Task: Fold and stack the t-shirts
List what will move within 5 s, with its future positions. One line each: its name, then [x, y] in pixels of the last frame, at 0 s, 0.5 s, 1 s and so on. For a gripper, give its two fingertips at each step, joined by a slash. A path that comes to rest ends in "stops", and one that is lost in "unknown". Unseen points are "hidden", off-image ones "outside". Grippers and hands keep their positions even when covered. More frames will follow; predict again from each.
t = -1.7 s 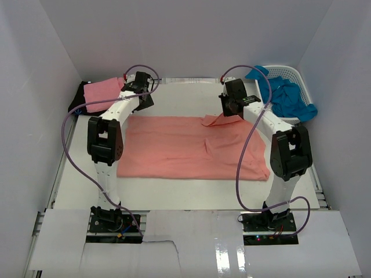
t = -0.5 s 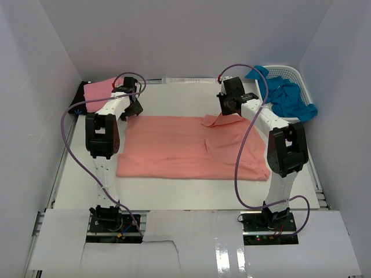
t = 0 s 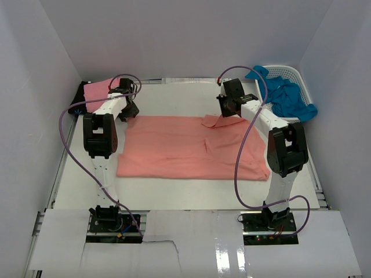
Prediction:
robot's left gripper: [125, 121]/[133, 116] [127, 120]/[131, 117] [125, 118]/[133, 114] [124, 118]/[131, 114] [126, 116]/[127, 116] [126, 116]/[126, 116] [124, 116]/[124, 116] [122, 111]/[122, 111] [122, 123]/[122, 123] [120, 119]/[120, 119] [120, 125]/[120, 124]
robot's right gripper: [225, 113]/[225, 113] [225, 113]/[225, 113] [225, 106]/[225, 106] [225, 106]/[225, 106] [225, 107]/[225, 107] [225, 99]/[225, 99] [234, 98]/[234, 98] [241, 100]/[241, 100] [248, 110]/[248, 110] [252, 116]/[252, 116] [254, 123]/[254, 123]

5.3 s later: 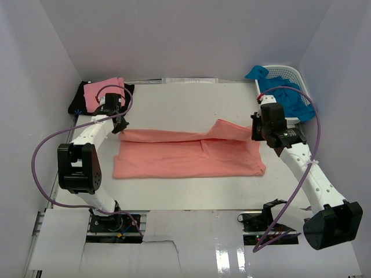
robot's left gripper: [120, 129]/[120, 129] [122, 137]/[123, 137] [125, 147]/[125, 147] [123, 150]/[123, 150] [119, 143]/[119, 143] [116, 147]/[123, 144] [106, 135]/[114, 131] [135, 130]/[140, 128] [143, 134]/[146, 133] [145, 141]/[147, 141] [147, 136]/[149, 136]
robot's right gripper: [255, 132]/[255, 132] [254, 147]/[254, 147] [253, 159]/[253, 159] [247, 162]/[247, 162] [254, 158]/[254, 158] [248, 156]/[262, 152] [240, 137]/[247, 136] [235, 136]/[235, 136] [234, 139]/[234, 139] stops

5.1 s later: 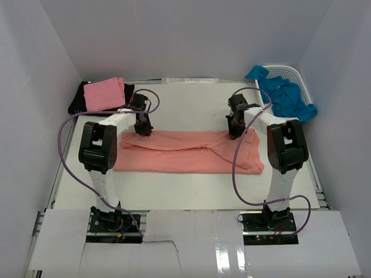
salmon pink t-shirt: [190, 152] [190, 135] stops
robot's left gripper: [148, 134]/[149, 134] [150, 122]/[152, 122] [147, 110]/[153, 108] [142, 108]/[149, 104] [146, 119]/[153, 115] [146, 119]/[153, 115] [146, 120]/[153, 117] [146, 121]/[153, 117] [147, 122]/[153, 118] [147, 125]/[153, 122] [147, 126]/[154, 122]
robot's right gripper: [233, 138]/[233, 138] [232, 120]/[232, 120] [229, 113]/[229, 113] [219, 109]/[228, 110] [216, 120]/[224, 121] [217, 122]/[224, 123] [217, 121]/[224, 123] [221, 120]/[221, 120] [220, 124]/[220, 124] [211, 136]/[211, 136] [205, 142]/[209, 143]

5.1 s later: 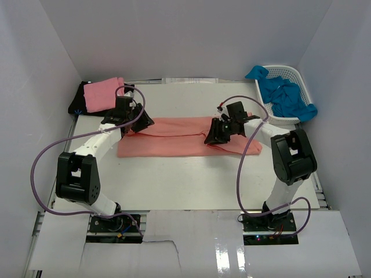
salmon pink t-shirt: [190, 136] [190, 136] [193, 141] stops
robot's left gripper: [147, 126]/[154, 122] [147, 126]/[153, 122] [146, 121]/[152, 117] [146, 122]/[152, 118] [134, 137]/[138, 130] [137, 145]/[141, 137] [136, 141]/[141, 131] [141, 137]/[145, 128] [141, 136]/[145, 128] [138, 132]/[140, 128] [138, 130]/[138, 130]
robot's right gripper: [205, 142]/[210, 143] [209, 135]/[213, 135] [210, 150]/[213, 151] [212, 147]/[217, 148] [186, 132]/[186, 132] [179, 124]/[179, 124] [180, 128]/[180, 128] [180, 128]/[180, 128] [181, 129]/[181, 129] [183, 132]/[183, 132] [183, 132]/[183, 132]

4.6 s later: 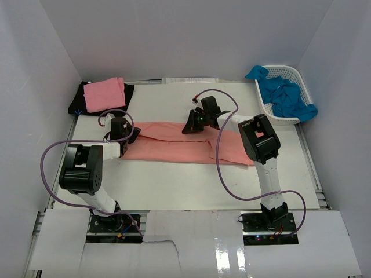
robot's left gripper: [137, 132]/[139, 129] [138, 128]/[138, 128] [129, 134]/[136, 128] [117, 137]/[123, 130] [131, 120]/[135, 115] [144, 127]/[147, 124] [136, 125]/[140, 121] [141, 120]/[146, 117] [158, 112]/[164, 110] [160, 126]/[166, 125] [158, 127]/[164, 126]
robot's right gripper: [183, 132]/[183, 132] [183, 132]/[183, 132] [185, 133]/[185, 133] [186, 133]/[186, 133] [187, 133]/[187, 133] [189, 134]/[189, 134] [192, 133]/[192, 133] [196, 118]/[196, 118] [224, 145]/[224, 145] [233, 152]/[233, 152] [237, 152]/[237, 152]

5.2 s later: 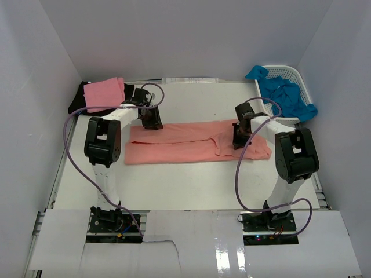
salmon pink t-shirt: [198, 142] [187, 141] [191, 142] [199, 143] [201, 144] stops
robot's left gripper: [156, 129]/[162, 127] [150, 145]/[156, 144] [166, 164]/[172, 163] [184, 177]/[191, 177] [178, 175]/[188, 175] [180, 146]/[190, 145] [196, 166]/[203, 165] [194, 164]/[201, 163] [197, 163]/[204, 161] [195, 159]/[202, 157] [191, 149]/[199, 148]
robot's right gripper: [236, 148]/[236, 148] [223, 126]/[223, 126] [214, 107]/[214, 107] [210, 105]/[210, 105] [206, 98]/[212, 100] [216, 125]/[221, 126] [214, 166]/[214, 166] [203, 186]/[203, 186] [199, 192]/[199, 192] [204, 201]/[204, 201] [201, 183]/[206, 183]

